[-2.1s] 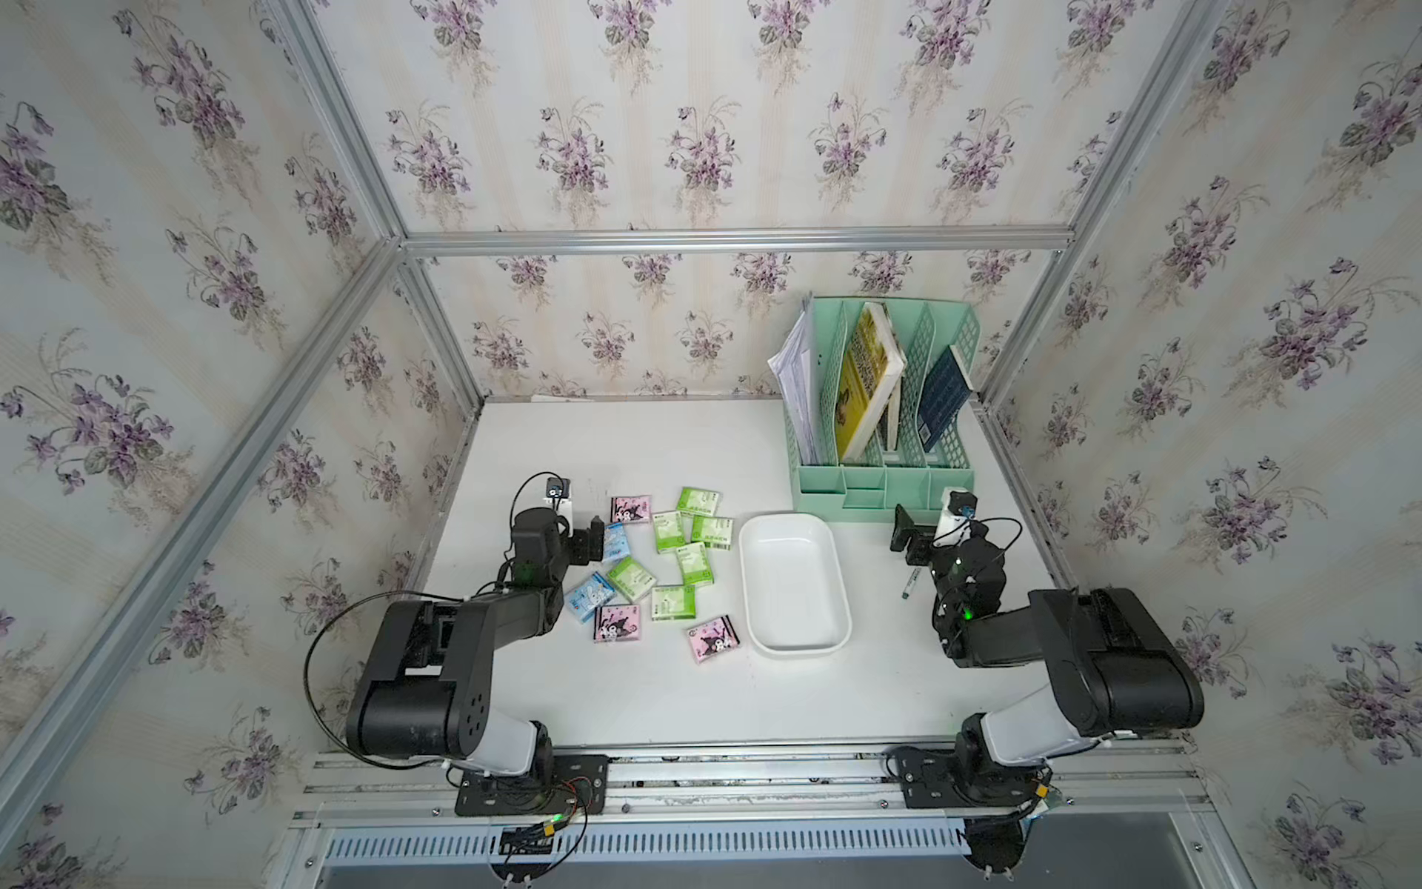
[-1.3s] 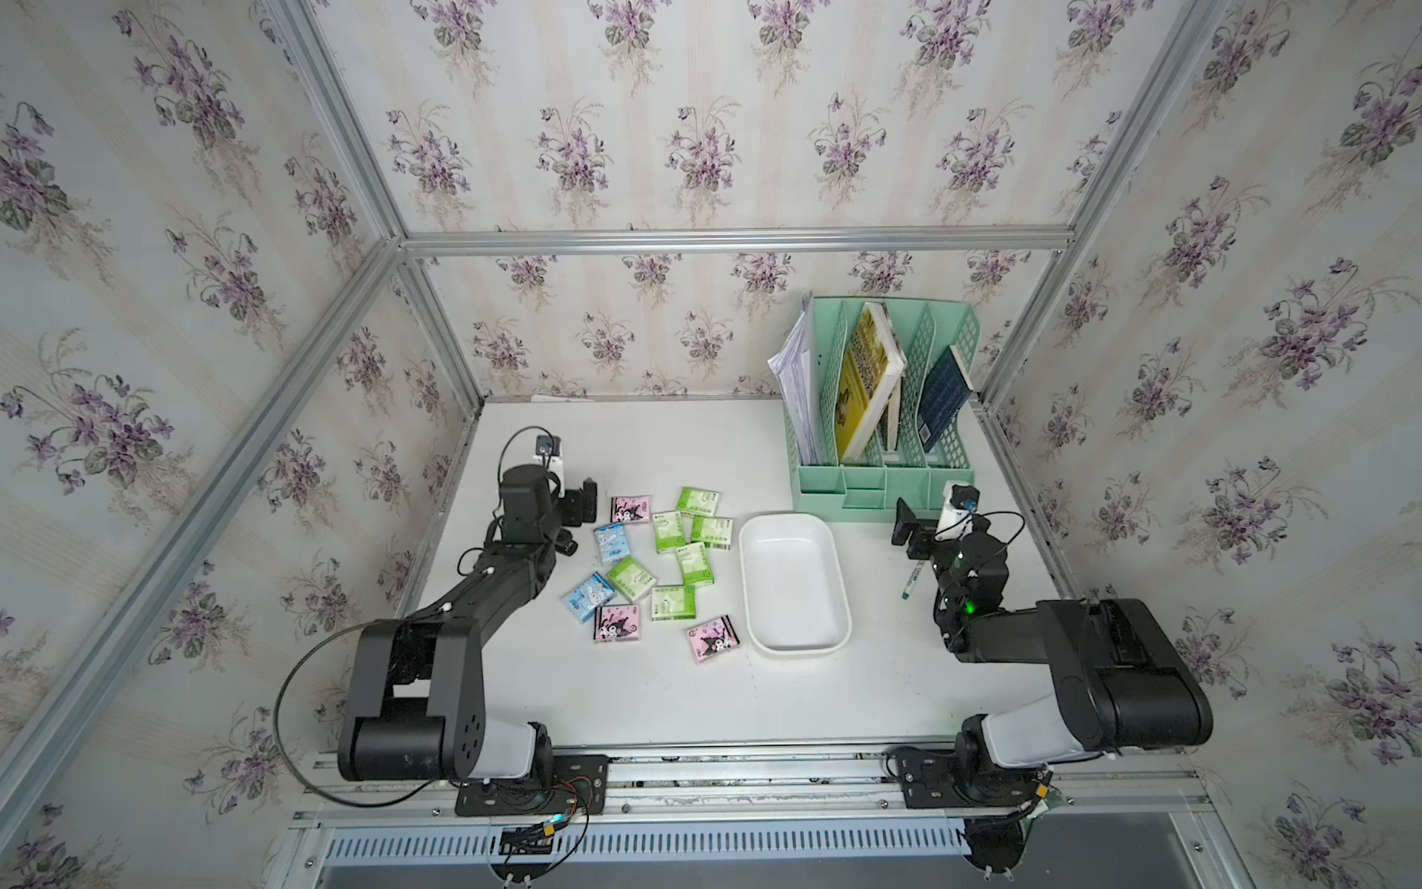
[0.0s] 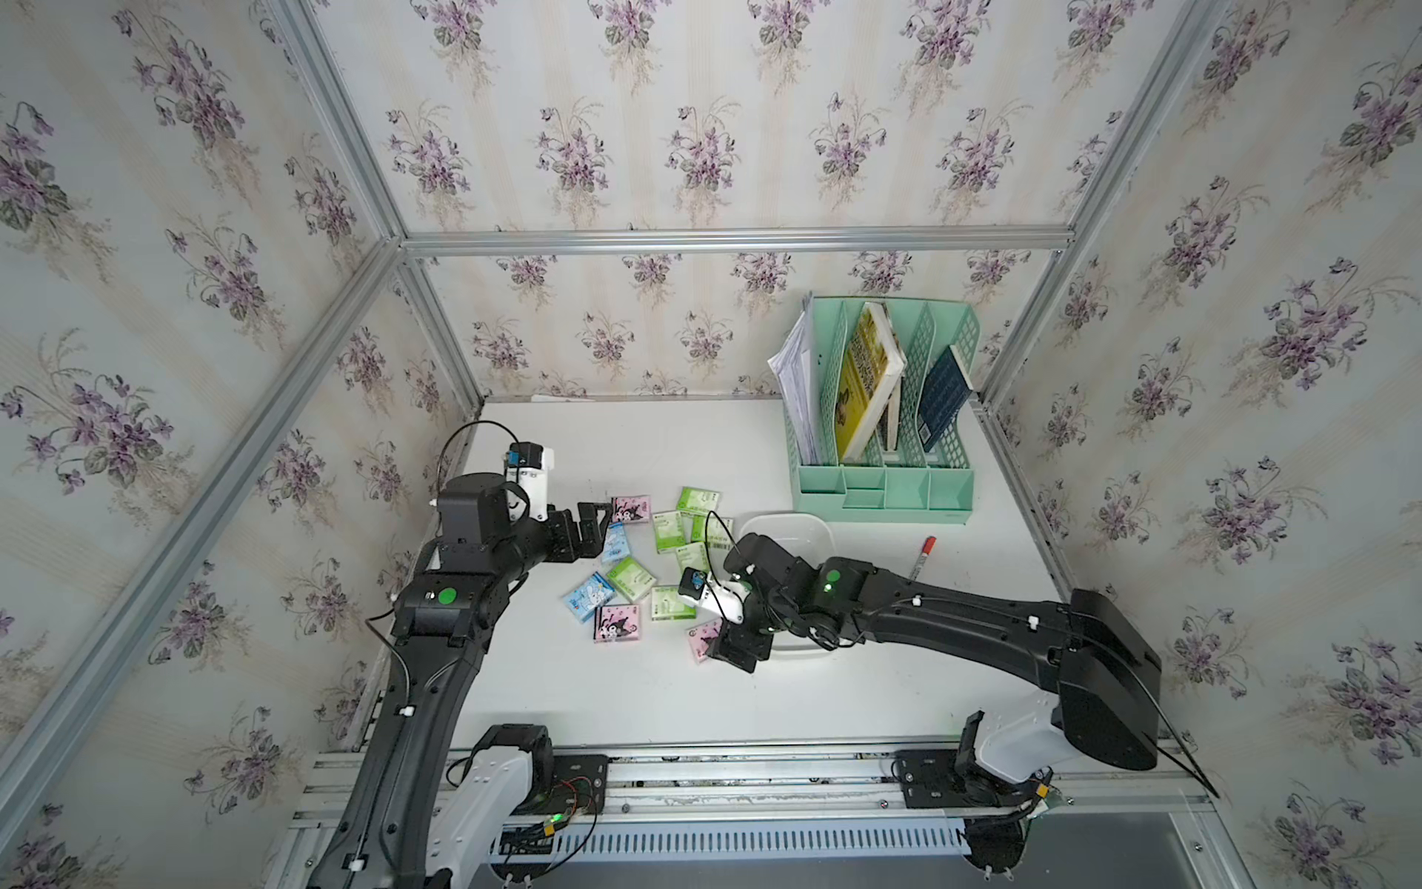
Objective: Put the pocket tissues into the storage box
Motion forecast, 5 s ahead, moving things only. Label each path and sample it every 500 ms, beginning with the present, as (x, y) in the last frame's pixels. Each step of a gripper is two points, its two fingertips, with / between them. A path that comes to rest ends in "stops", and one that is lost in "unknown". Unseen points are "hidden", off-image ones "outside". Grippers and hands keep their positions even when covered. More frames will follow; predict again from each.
pink tissue pack: (711, 638) (711, 638) hidden hidden hidden hidden hidden (769, 553) (773, 553) hidden hidden
robot's right gripper: (709, 653)/(723, 601) (698, 656)/(707, 605) (702, 661)/(709, 612) (699, 653)/(703, 625) (676, 607)/(680, 584) (765, 542)/(774, 525) (762, 553)/(770, 538) (752, 555)/(771, 525) (769, 569)/(791, 548) (706, 590)/(723, 556) (662, 605)/(675, 570)

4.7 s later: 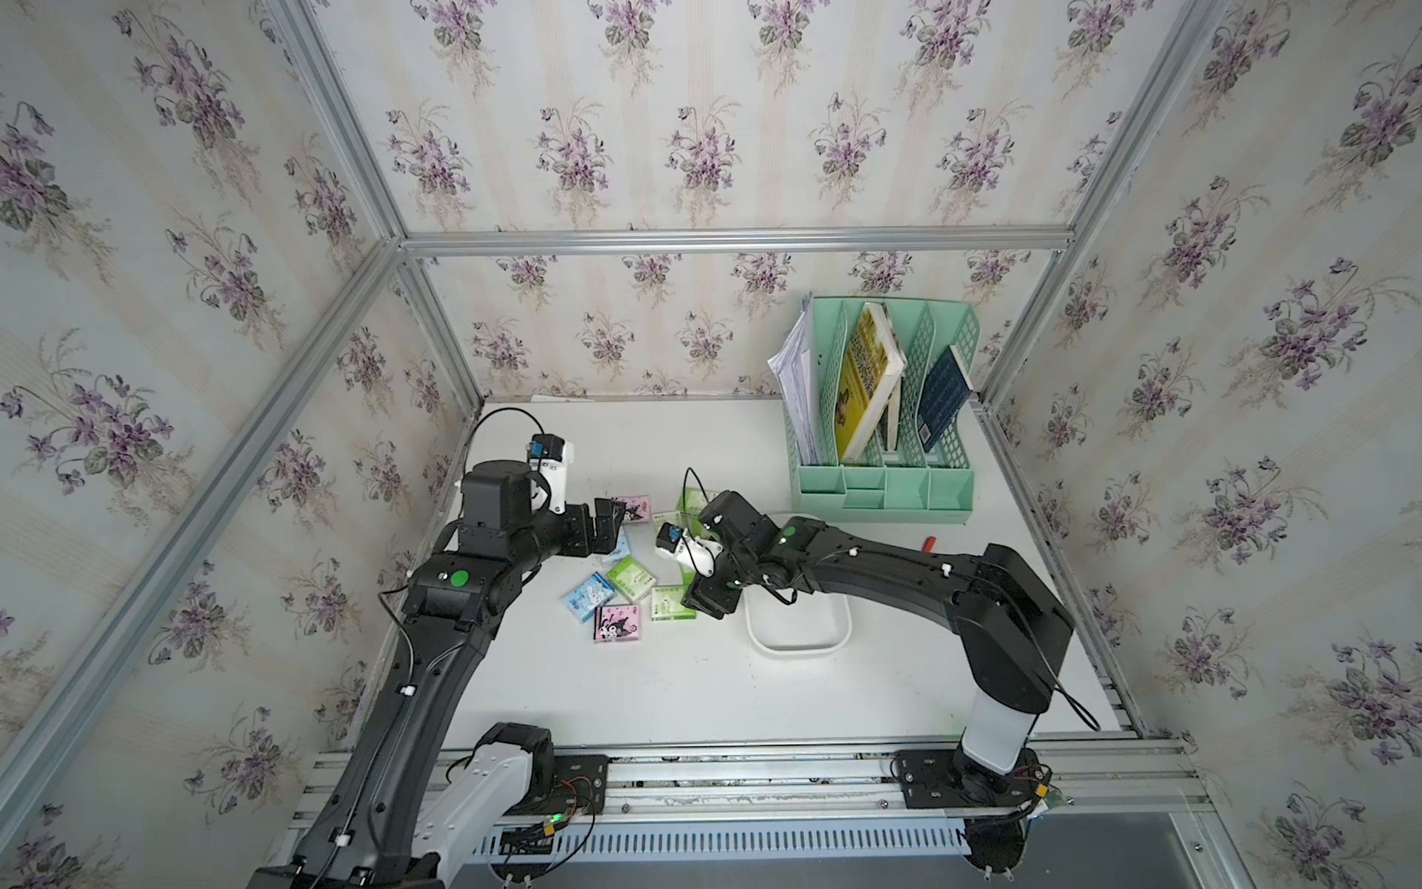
green tissue pack: (673, 602) (673, 602) (668, 592) (686, 569) (771, 509) hidden hidden hidden (809, 558) stops
robot's right gripper: (684, 604)/(698, 569) (662, 612)/(674, 577) (670, 624)/(679, 595) (675, 587)/(682, 569) (780, 531)/(794, 521) (807, 538)/(823, 532) (807, 548)/(824, 543) (796, 557)/(818, 550) (780, 542)/(812, 534) (722, 557)/(748, 538) (674, 564)/(700, 543)

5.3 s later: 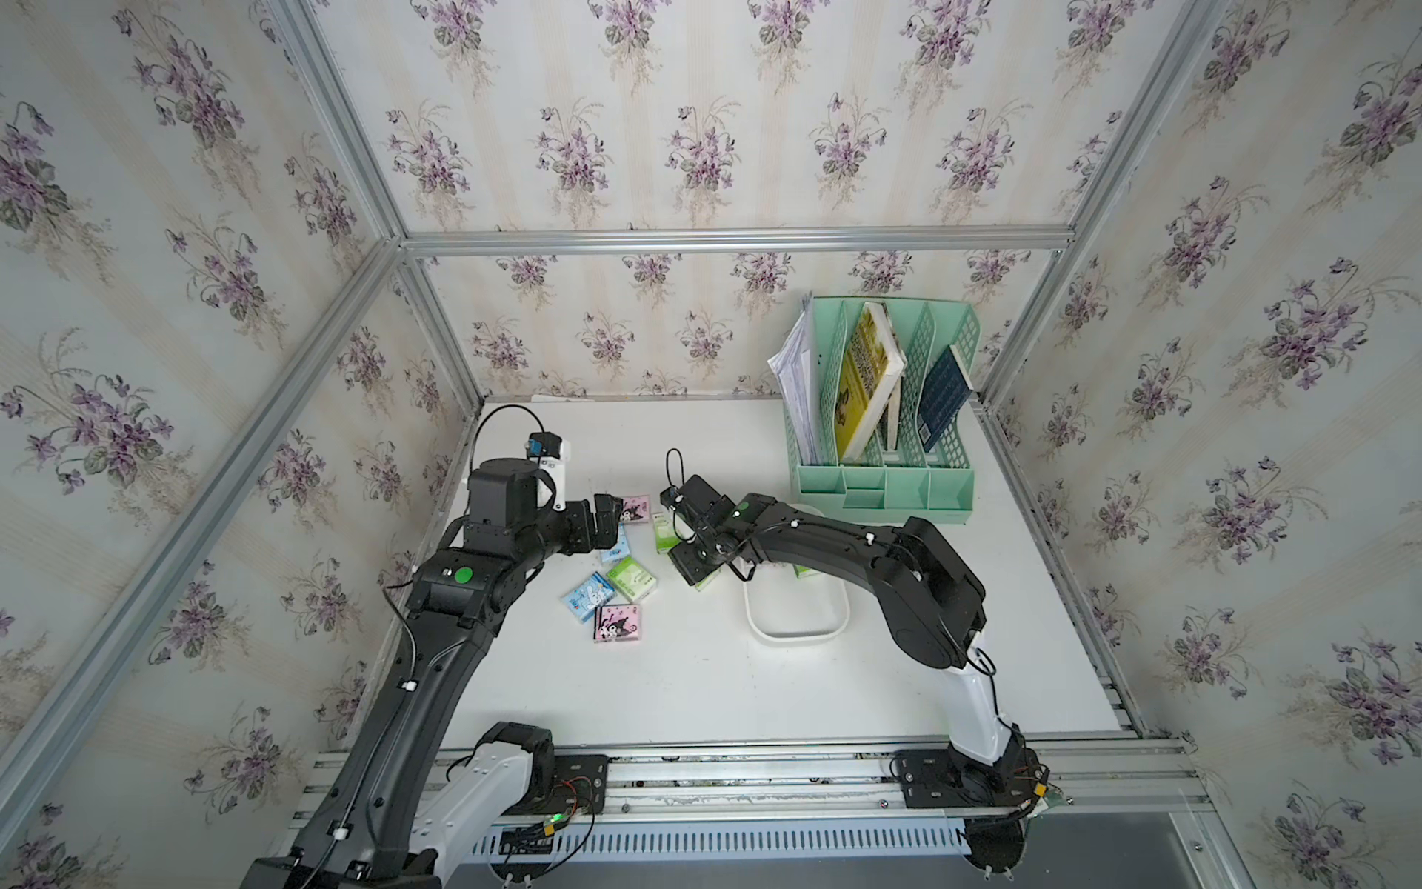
green tissue pack: (696, 565) hidden hidden (697, 533) (757, 525) (787, 555) (773, 571) hidden (770, 583) (766, 578) (761, 571)
robot's right gripper: (679, 568)/(705, 548) (684, 577)/(707, 558) (687, 570)/(699, 560) (692, 549)/(704, 537) (759, 534)/(770, 521) (791, 571)/(801, 558) (774, 585)/(783, 572) (760, 580)/(778, 555) (782, 595)/(804, 577) (780, 601)/(795, 592) (774, 577)/(785, 570)

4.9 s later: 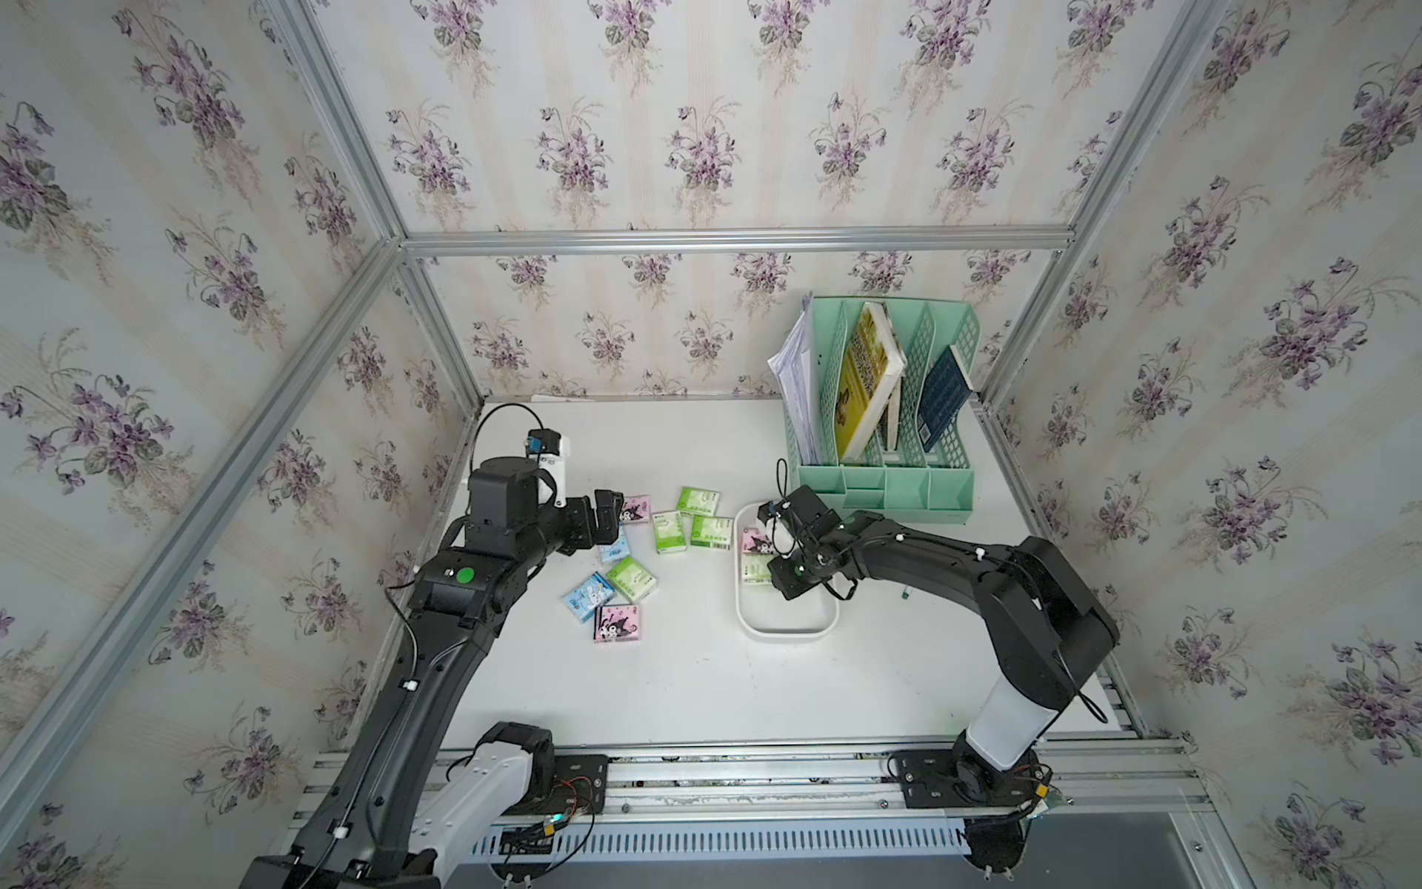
pink tissue pack: (618, 622) (618, 622) (618, 622) (618, 622) (616, 623) (614, 624) (628, 608) (690, 564) (778, 538) (804, 569) (798, 576)
robot's left gripper: (566, 499)/(622, 497) (566, 500)/(622, 498) (560, 504)/(617, 499) (501, 525)/(558, 505) (493, 536)/(549, 512) (493, 538)/(549, 514) (501, 537)/(555, 513) (547, 526)/(596, 508) (604, 508)/(655, 501) stops
robot's right gripper: (775, 583)/(786, 577) (770, 562)/(790, 550) (693, 598)/(712, 568) (627, 626)/(643, 588) (604, 640)/(619, 601) (614, 645)/(626, 609) (628, 626)/(636, 606) (691, 581)/(703, 566) (777, 555)/(793, 547) (804, 585)/(822, 580) (790, 583)/(819, 575)

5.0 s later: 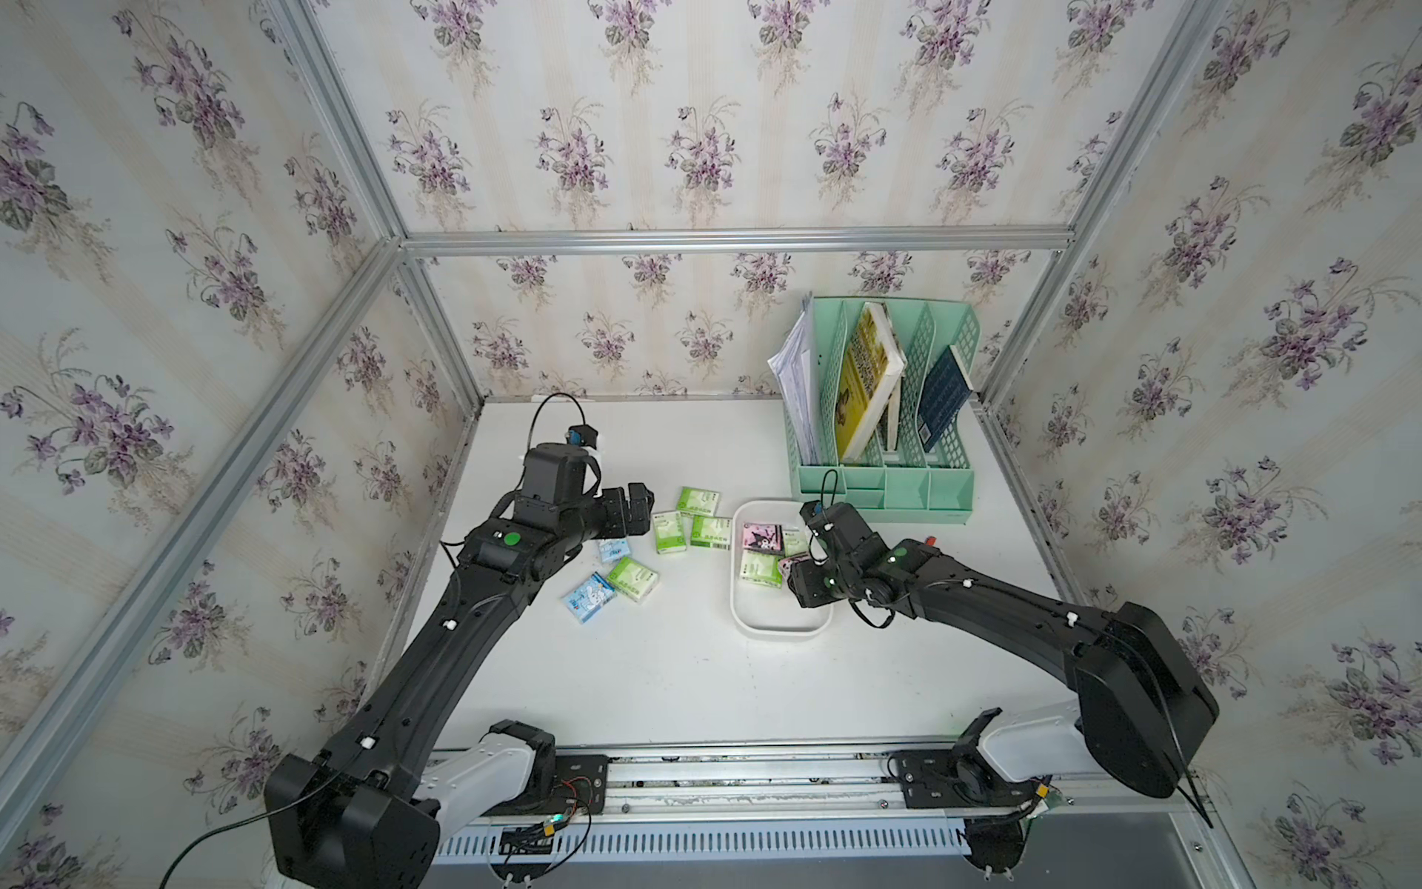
pink tissue pack: (798, 576) (795, 605) hidden hidden hidden hidden (824, 591) stops
robot's left gripper: (599, 502)/(653, 497) (594, 502)/(648, 497) (591, 496)/(646, 492) (582, 499)/(639, 494) (575, 501)/(632, 496) (573, 504)/(631, 499) (572, 504)/(631, 499) (555, 508)/(613, 498) (506, 531)/(563, 508) stops
robot's right gripper: (790, 583)/(819, 575) (784, 575)/(813, 566) (769, 611)/(787, 600) (764, 616)/(782, 606) (778, 615)/(795, 606) (788, 590)/(807, 582) (773, 572)/(795, 562) (698, 565)/(725, 545) (633, 575)/(662, 549) (623, 589)/(650, 563) (629, 589)/(639, 579)

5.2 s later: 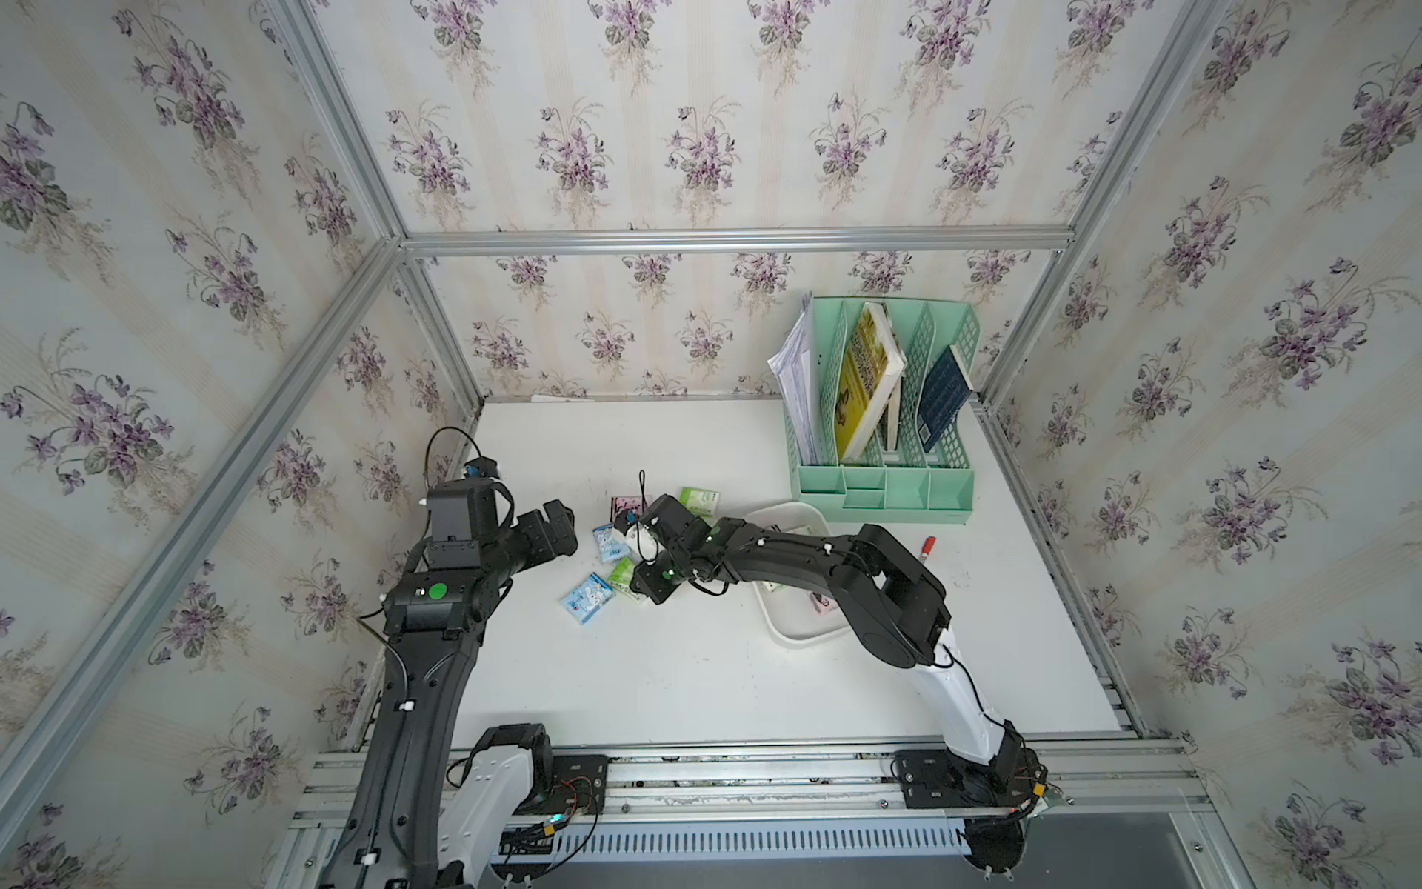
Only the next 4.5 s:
green tissue pack: (633, 578) (655, 550) (710, 518) (773, 563) (798, 594) (795, 598) (791, 598) (783, 600) stops
robot's left gripper: (517, 535)/(572, 513) (534, 528)/(587, 507) (592, 521)/(647, 512) (632, 523)/(686, 521) (641, 506)/(695, 504) (637, 510)/(692, 508) (635, 504)/(691, 504) (634, 504)/(690, 505) (634, 504)/(690, 505) (609, 498)/(666, 494)
robot's right gripper: (634, 587)/(640, 581) (655, 559)/(663, 552) (716, 529)/(724, 523) (788, 578)/(798, 573) (791, 605)/(801, 601) (779, 599)/(788, 596) (790, 612)/(800, 609) (776, 607)/(787, 604) (758, 590)/(788, 583) (738, 551)/(768, 542)

